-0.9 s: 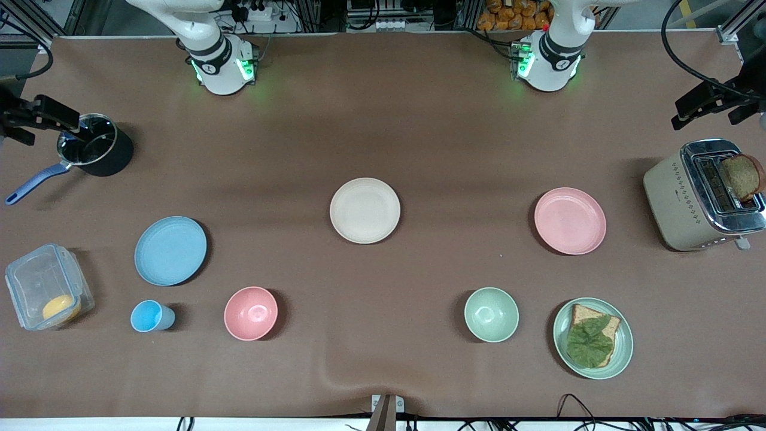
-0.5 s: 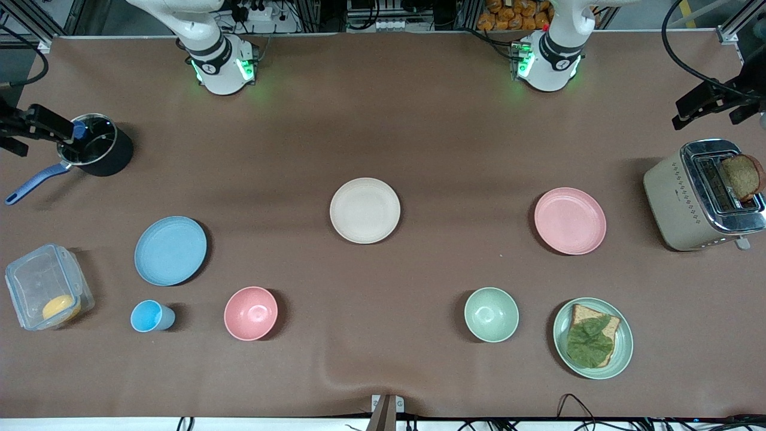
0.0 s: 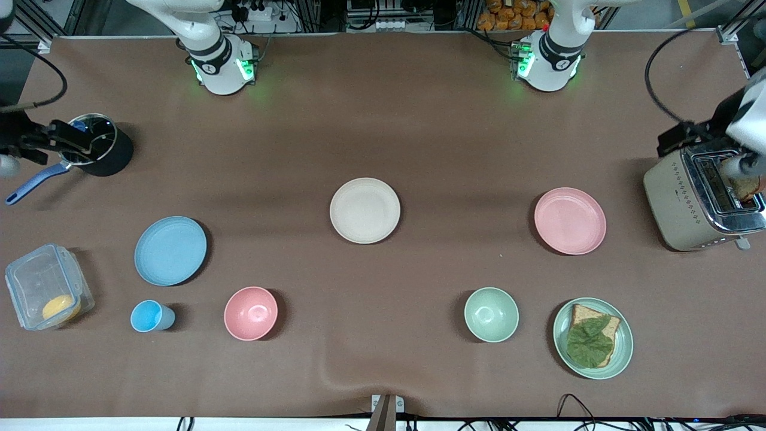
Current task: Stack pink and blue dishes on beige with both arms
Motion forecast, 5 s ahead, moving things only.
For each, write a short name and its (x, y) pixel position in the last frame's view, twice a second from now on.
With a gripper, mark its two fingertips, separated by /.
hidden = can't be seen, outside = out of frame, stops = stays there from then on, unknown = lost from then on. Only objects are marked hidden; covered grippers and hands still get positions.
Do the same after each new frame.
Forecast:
pink plate: (570, 220) (570, 220) (570, 220) (570, 220) (574, 219) (568, 219) (517, 216) (453, 209) (388, 203) (365, 199) (364, 203)
blue plate: (170, 250) (170, 250) (170, 250) (170, 250) (170, 250) (170, 250) (171, 250) (176, 246) (182, 242) (201, 226) (241, 211)
robot's left gripper: (660, 156)/(710, 149) (639, 205)/(679, 198) (613, 206)/(647, 199) (597, 209)/(621, 203) (598, 209)/(606, 207) (597, 210)/(599, 209) (553, 212)/(554, 212) (470, 196)/(472, 196) (418, 192)/(420, 192) (394, 189)/(396, 189) (395, 193)/(396, 193)
robot's right gripper: (49, 161)/(96, 157) (63, 193)/(104, 193) (79, 214)/(117, 213) (116, 241)/(148, 241) (121, 246)/(150, 245) (130, 250)/(157, 249) (140, 250)/(147, 250) (144, 250)/(146, 250) (145, 241)/(147, 241) (165, 226)/(167, 225) (207, 215)/(209, 215)

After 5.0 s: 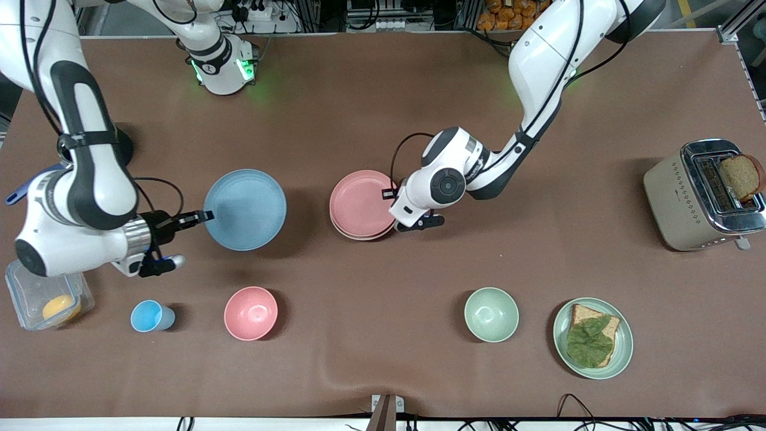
blue plate: (244, 210) (279, 208) (313, 206) (346, 205) (356, 206) stops
robot's left gripper: (395, 193)/(396, 193) (391, 201)/(397, 200) (404, 225)/(432, 218) (511, 219)/(551, 207) (600, 182)/(649, 175) (645, 153)/(697, 147) (666, 139)/(720, 134) (662, 122)/(714, 118) stops
robot's right gripper: (211, 215)/(212, 214) (247, 207)/(249, 207) (275, 208)/(277, 207) (312, 207)/(314, 207) (326, 206)/(328, 206) (320, 205)/(333, 204) (223, 223)/(251, 218) (117, 204)/(157, 197) (44, 166)/(90, 163) (48, 166)/(96, 165) (61, 169)/(109, 168)

